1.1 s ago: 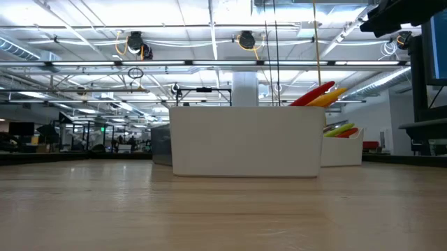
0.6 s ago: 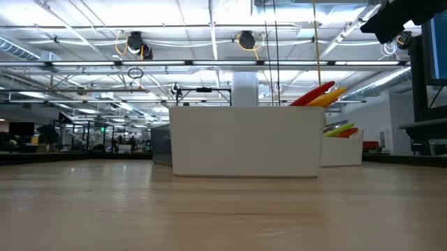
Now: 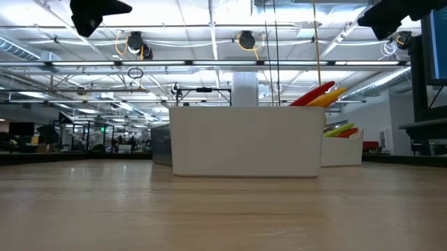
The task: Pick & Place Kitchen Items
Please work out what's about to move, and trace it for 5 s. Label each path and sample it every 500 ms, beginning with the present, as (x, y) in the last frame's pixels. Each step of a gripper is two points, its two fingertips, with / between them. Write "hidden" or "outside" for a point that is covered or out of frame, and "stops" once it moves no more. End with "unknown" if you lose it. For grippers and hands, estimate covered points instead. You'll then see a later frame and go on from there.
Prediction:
robot's left gripper: (132, 8)/outside (115, 36)/(108, 14) (122, 66)/(115, 48) (124, 74)/(118, 58) (125, 76)/(120, 61) (124, 74)/(118, 60) (113, 66)/(104, 51) (110, 90)/(107, 79) stops
robot's right gripper: (365, 16)/(359, 23) (374, 6)/(368, 13) (373, 14)/(367, 22) (384, 11)/(376, 19) (374, 44)/(367, 51) (380, 66)/(372, 73) (388, 53)/(378, 60) (387, 49)/(377, 56) stops

